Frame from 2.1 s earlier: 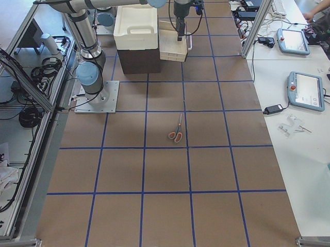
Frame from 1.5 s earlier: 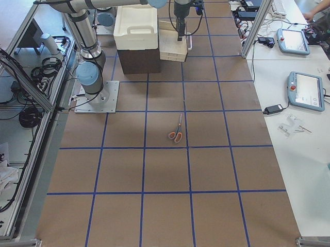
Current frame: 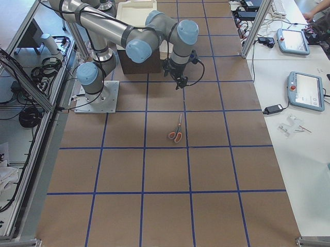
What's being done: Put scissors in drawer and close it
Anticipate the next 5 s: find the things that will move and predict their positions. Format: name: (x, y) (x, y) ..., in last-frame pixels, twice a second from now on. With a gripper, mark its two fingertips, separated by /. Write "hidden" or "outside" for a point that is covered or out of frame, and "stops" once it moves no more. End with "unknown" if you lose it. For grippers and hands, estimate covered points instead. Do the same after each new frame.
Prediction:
robot's right gripper: (167, 76)/(177, 88) (163, 104)/(179, 110) (169, 118)/(184, 121) (171, 125)/(186, 128) (171, 124)/(186, 127) (172, 125)/(186, 127) (172, 127)/(184, 129) (175, 129)/(180, 130) (175, 128)/(182, 129) (173, 128)/(183, 130) (176, 129)/(182, 130)

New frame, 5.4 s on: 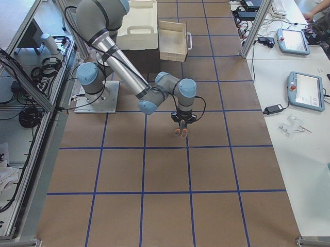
orange-handled scissors: (182, 127) (184, 99) (185, 75) (184, 58) (182, 41) (177, 39) (173, 39) (170, 41) (168, 44) stops
robot's right gripper: (180, 125)/(185, 126) (186, 102)/(192, 103) (185, 69)/(190, 69) (186, 47)/(191, 47) (183, 37)/(188, 38) (173, 37)/(178, 38) (170, 37)/(174, 38) (167, 41)/(172, 41) (165, 42)/(170, 42) (165, 35)/(178, 36) (174, 30)/(188, 33)

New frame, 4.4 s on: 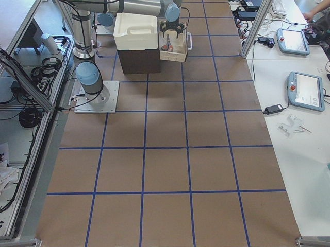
robot's left gripper: outside outside (193, 5)/(195, 12) (200, 21)/(204, 29) (204, 33)/(207, 41) (200, 43)/(203, 51) (198, 46)/(199, 55) (193, 49)/(195, 57) (191, 50)/(192, 58) (189, 51)/(190, 59) (187, 50)/(188, 58)
robot's right gripper: (164, 37)/(176, 38) (173, 30)/(187, 33) (175, 30)/(188, 37) (180, 37)/(186, 47) (181, 38)/(182, 48) (179, 34)/(178, 44) (178, 34)/(177, 45) (176, 30)/(174, 41) (173, 30)/(173, 40) stops

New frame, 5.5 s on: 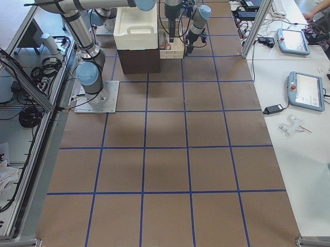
wooden drawer with white handle: (170, 40) (166, 40) (162, 40) (157, 40) (152, 39) (146, 39) stops
robot's left gripper: (185, 47)/(186, 56) (182, 45)/(183, 53) (180, 44)/(181, 52) (173, 42)/(174, 51) (166, 41)/(165, 50) (163, 40)/(163, 50) (170, 39)/(170, 48) (181, 23)/(182, 32) (177, 12)/(179, 20) outside/(176, 4) outside
robot's right gripper: (171, 32)/(172, 42) (171, 32)/(171, 42) (171, 32)/(171, 42) (171, 32)/(171, 42) (171, 32)/(171, 42) (171, 32)/(171, 42) (171, 32)/(172, 42) (172, 32)/(172, 42) (172, 31)/(172, 41) (167, 24)/(168, 34) (170, 22)/(171, 32)

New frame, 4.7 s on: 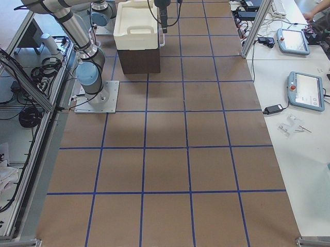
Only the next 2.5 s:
robot's right gripper: (165, 23)/(166, 33) (177, 21)/(178, 31) (185, 21)/(187, 32) (184, 24)/(185, 35) (181, 26)/(183, 36) (181, 25)/(182, 36)

